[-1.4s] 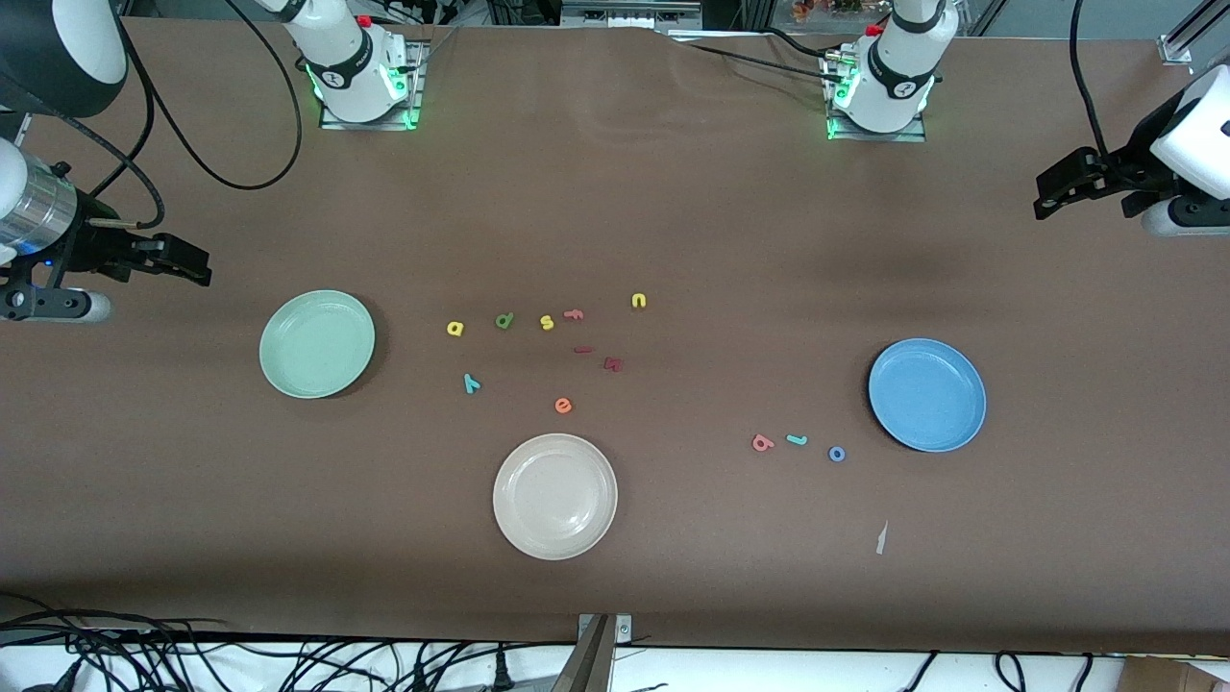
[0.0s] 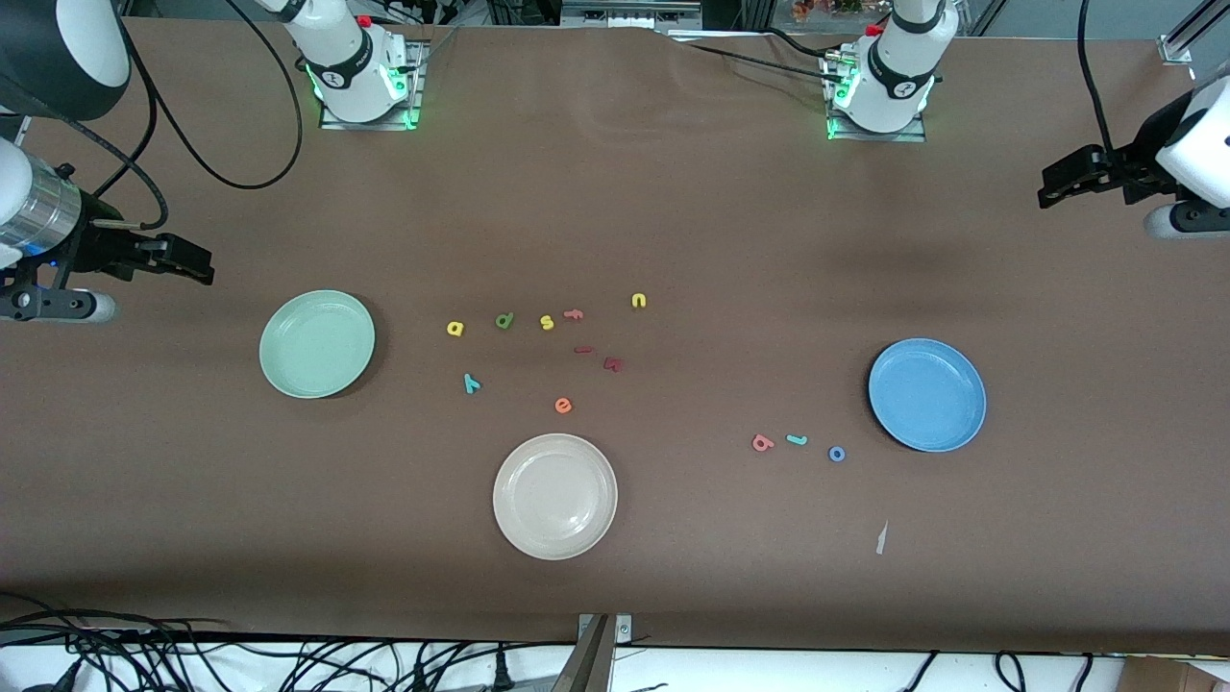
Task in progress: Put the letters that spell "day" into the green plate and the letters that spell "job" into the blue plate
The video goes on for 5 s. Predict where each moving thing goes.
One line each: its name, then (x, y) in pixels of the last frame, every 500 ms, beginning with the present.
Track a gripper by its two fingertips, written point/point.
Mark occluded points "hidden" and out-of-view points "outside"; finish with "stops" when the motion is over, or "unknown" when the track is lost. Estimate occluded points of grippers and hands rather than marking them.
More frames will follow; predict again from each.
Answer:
robot's right gripper: (135, 274)/(208, 278) (135, 274)/(208, 278) (135, 274)/(208, 278) (135, 274)/(208, 278) (135, 274)/(208, 278) (135, 274)/(208, 278) (135, 274)/(208, 278) (135, 274)/(208, 278) (135, 274)/(208, 277) (136, 273)/(208, 277) (191, 301)/(260, 300)

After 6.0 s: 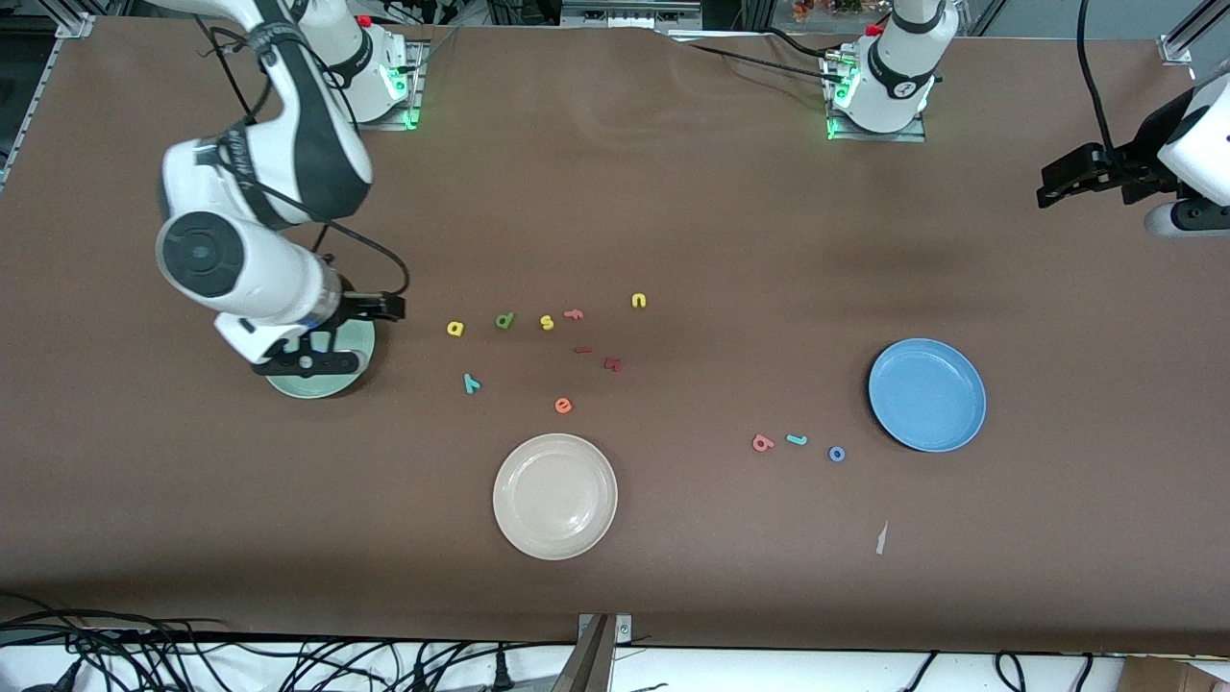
yellow letter d: (455, 329) (455, 329) (455, 329) hidden hidden hidden hidden hidden (329, 367) hidden hidden
robot's left gripper: (1039, 199)/(1120, 194) (1040, 199)/(1120, 194) (1040, 199)/(1120, 194) (1040, 199)/(1120, 194) (1039, 199)/(1120, 195) (1037, 200)/(1118, 196) (1019, 213)/(1100, 211) (987, 281)/(1064, 282) (921, 328)/(990, 333) (883, 385)/(946, 391) (831, 422)/(888, 428)
robot's right gripper: (330, 316)/(391, 316) (409, 319)/(462, 323) (420, 323)/(469, 329) (427, 325)/(470, 332) (439, 328)/(465, 332) (453, 329)/(466, 331) (397, 334)/(412, 337) (322, 347)/(338, 347) (323, 346)/(362, 344) (394, 320)/(446, 328) (457, 310)/(504, 327)

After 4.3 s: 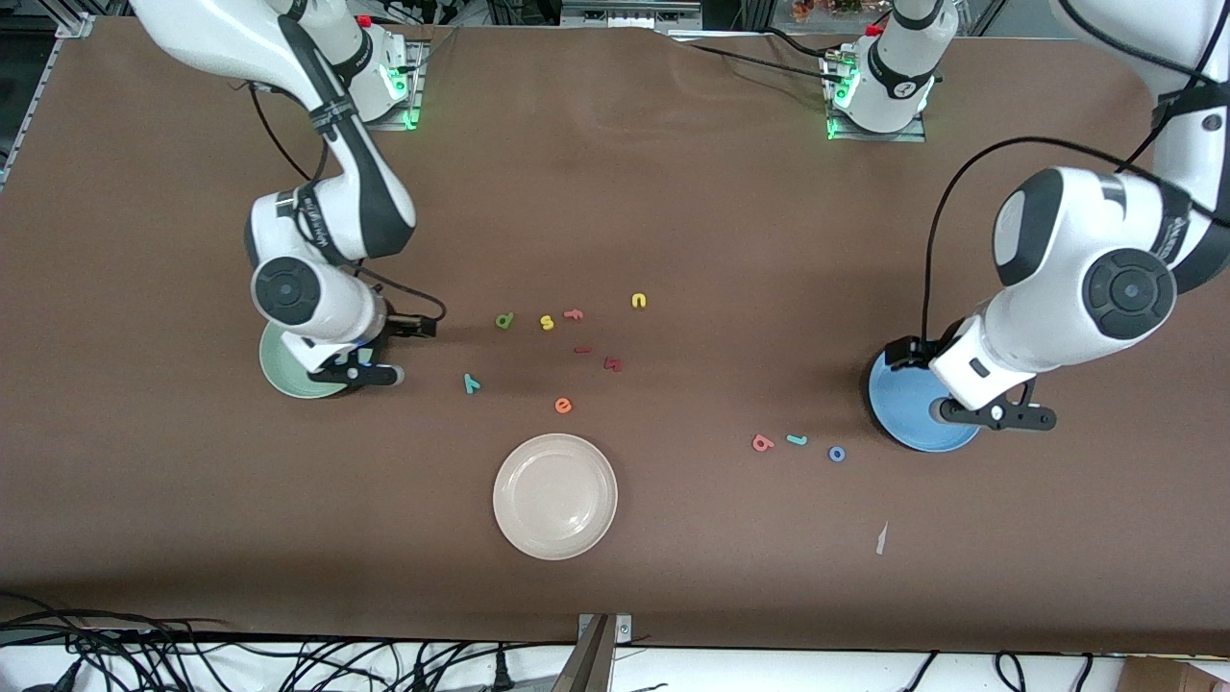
robot's left gripper: (895, 361)/(959, 366) (845, 413)/(903, 420) (821, 436)/(875, 443) (819, 442)/(868, 447) (824, 436)/(865, 440) (815, 432)/(856, 437) (825, 438)/(864, 443) (819, 443)/(858, 448) (824, 446)/(853, 450) (828, 447)/(848, 450) (837, 453)/(853, 455)
robot's right gripper: (369, 330)/(421, 333) (437, 312)/(486, 327) (482, 307)/(525, 325) (489, 311)/(526, 327) (500, 319)/(515, 325) (493, 321)/(504, 327) (410, 332)/(424, 336) (324, 349)/(340, 350) (309, 351)/(351, 351) (343, 339)/(399, 331) (370, 358)/(424, 340)

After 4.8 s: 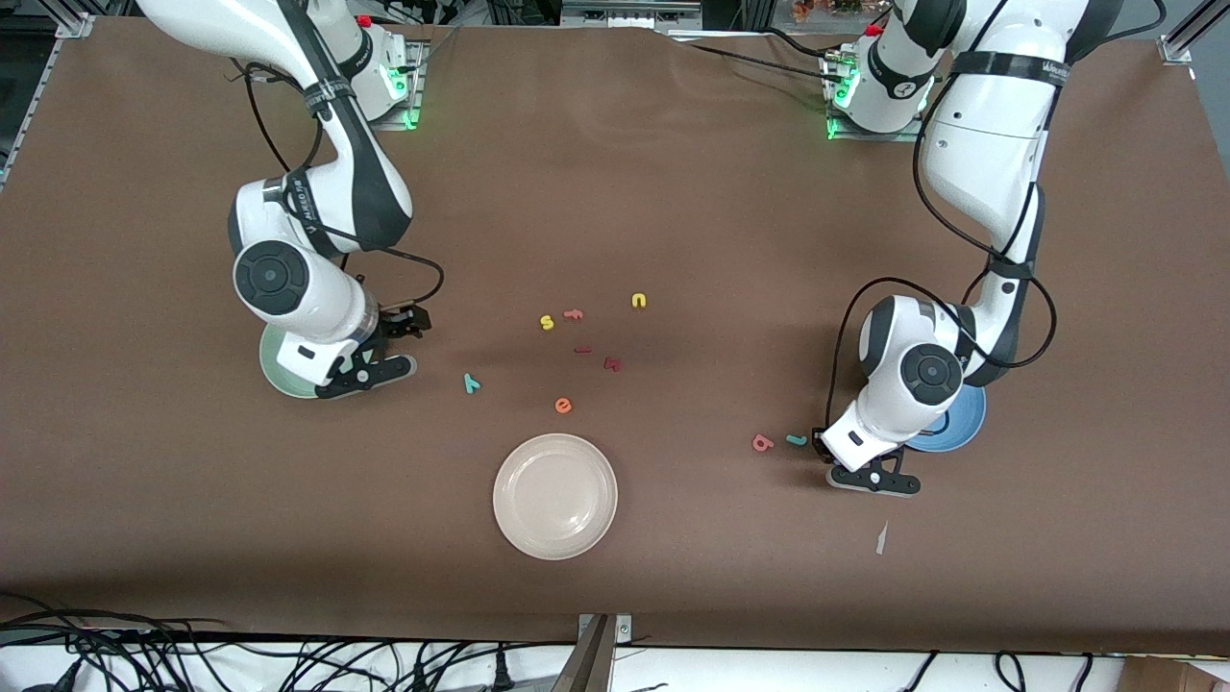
teal letter y: (471, 383) hidden hidden hidden hidden hidden hidden hidden (340, 348) stops
robot's left gripper: (832, 450)/(847, 452) (860, 439)/(876, 441) (905, 405)/(921, 408) (888, 398)/(931, 406) (804, 408)/(844, 416) (785, 423)/(823, 431) (782, 425)/(819, 434) (787, 430)/(811, 435) (792, 432)/(811, 436) (817, 443)/(837, 448) (866, 430)/(887, 435)
robot's right gripper: (359, 349)/(414, 333) (405, 380)/(456, 361) (437, 397)/(485, 376) (451, 396)/(486, 379) (464, 392)/(477, 385) (462, 391)/(475, 385) (378, 375)/(393, 371) (319, 345)/(334, 343) (305, 342)/(340, 338) (278, 331)/(336, 322) (277, 322)/(338, 309)

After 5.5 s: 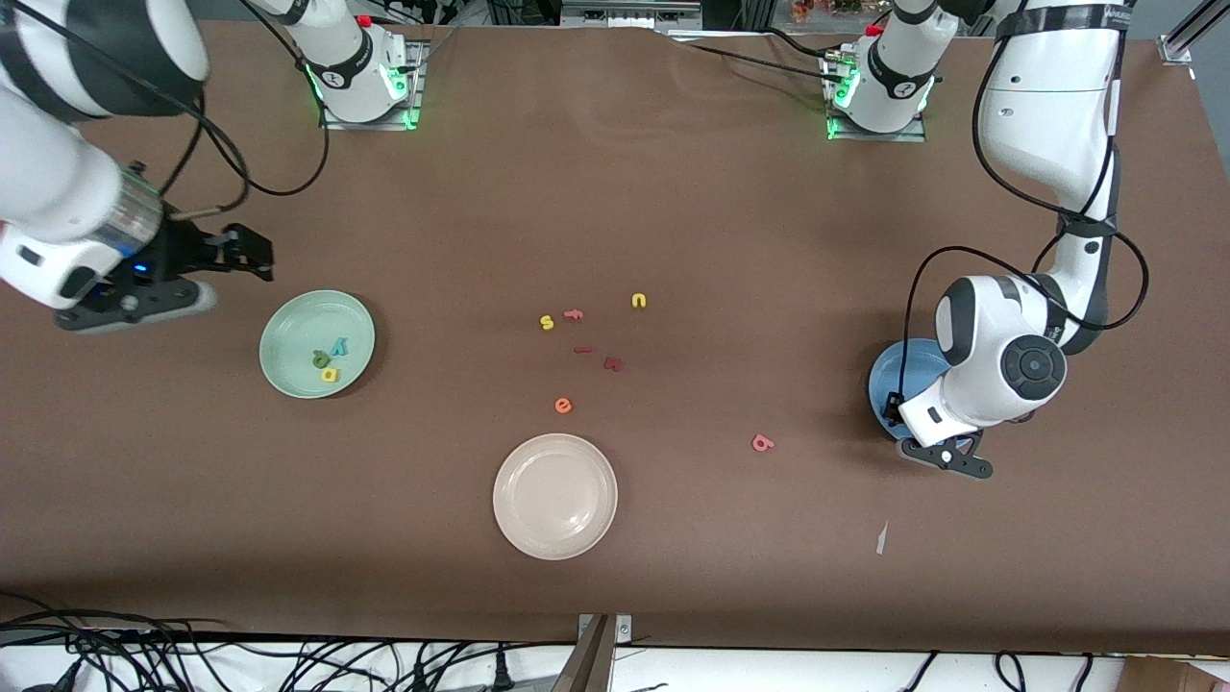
pink letter b: (761, 442) (761, 442) (761, 442) (761, 442) hidden hidden hidden hidden hidden hidden (899, 396)
robot's left gripper: (896, 414)/(928, 424) (870, 415)/(912, 428) (774, 419)/(816, 426) (746, 431)/(788, 436) (742, 428)/(780, 433) (746, 431)/(783, 435) (749, 434)/(784, 438) (755, 438)/(776, 440) (788, 444)/(809, 448) (876, 421)/(899, 425) (909, 380)/(940, 386)
robot's right gripper: (193, 291)/(267, 276) (131, 243)/(206, 235) (113, 221)/(188, 215) (113, 222)/(187, 216) (113, 222)/(188, 217) (110, 225)/(185, 221) stops

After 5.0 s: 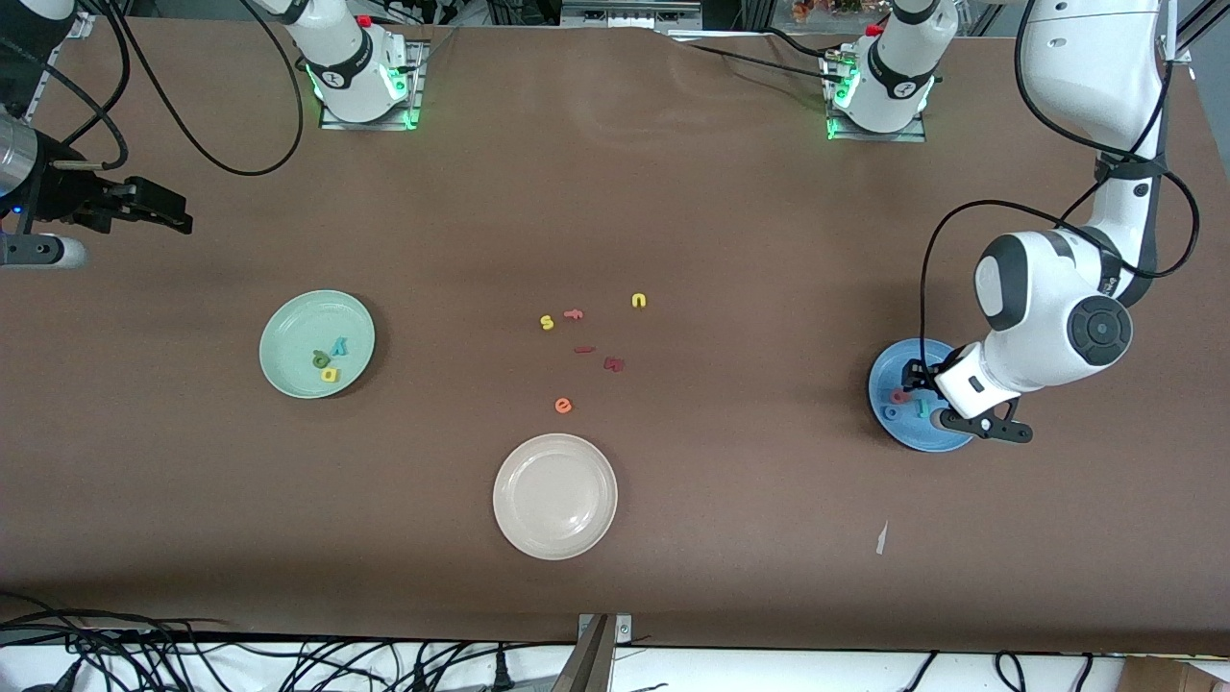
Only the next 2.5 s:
robot's left gripper: (909, 380)/(940, 386) (912, 365)/(966, 373) (979, 322)/(1041, 334) (1033, 235)/(1112, 242) (1080, 170)/(1166, 164) (1071, 207)/(1153, 201)

